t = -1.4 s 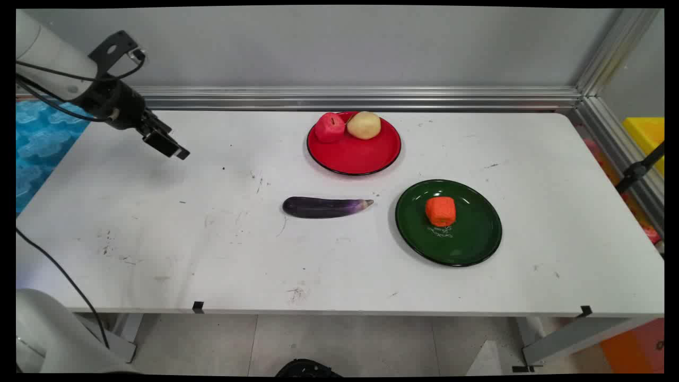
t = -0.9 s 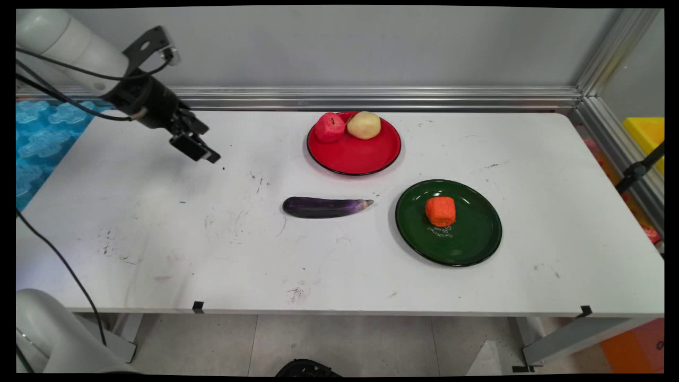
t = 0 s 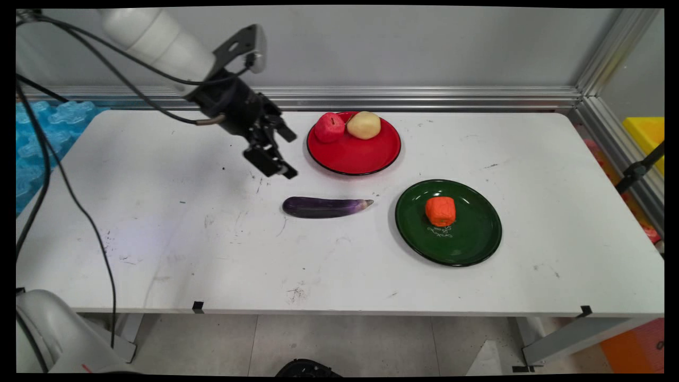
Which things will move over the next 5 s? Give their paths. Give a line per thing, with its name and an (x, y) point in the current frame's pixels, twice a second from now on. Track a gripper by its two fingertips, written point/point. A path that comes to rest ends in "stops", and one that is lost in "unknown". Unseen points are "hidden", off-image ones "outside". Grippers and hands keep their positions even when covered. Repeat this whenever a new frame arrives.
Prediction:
orange carrot piece: (440, 211) (440, 211) (440, 211) (440, 211) (440, 211) (440, 211) (442, 211) (436, 198) (409, 191) (369, 206) (354, 228)
black robot gripper: (294, 176)/(293, 138) (341, 181)/(342, 143) (383, 193)/(384, 153) (404, 206)/(409, 166) (424, 221)/(431, 183) (438, 224)/(441, 194) (440, 220)/(442, 197) (434, 206)/(436, 184) (406, 199)/(409, 177) (366, 215)/(367, 191) (351, 238)/(352, 213)

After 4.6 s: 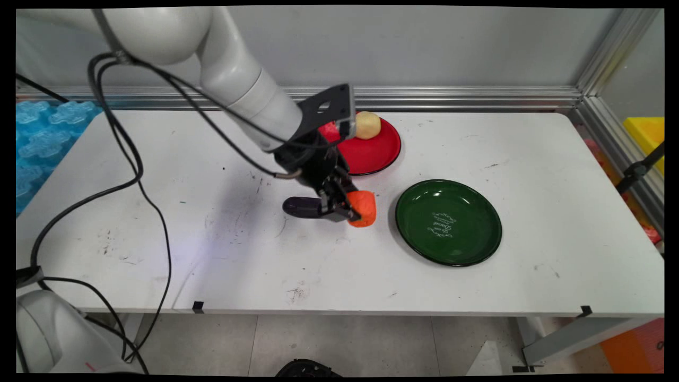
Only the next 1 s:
orange carrot piece: (361, 209) (353, 232) (353, 247)
black robot gripper: (358, 219)/(359, 194) (350, 242)/(351, 217) (350, 257)/(351, 232)

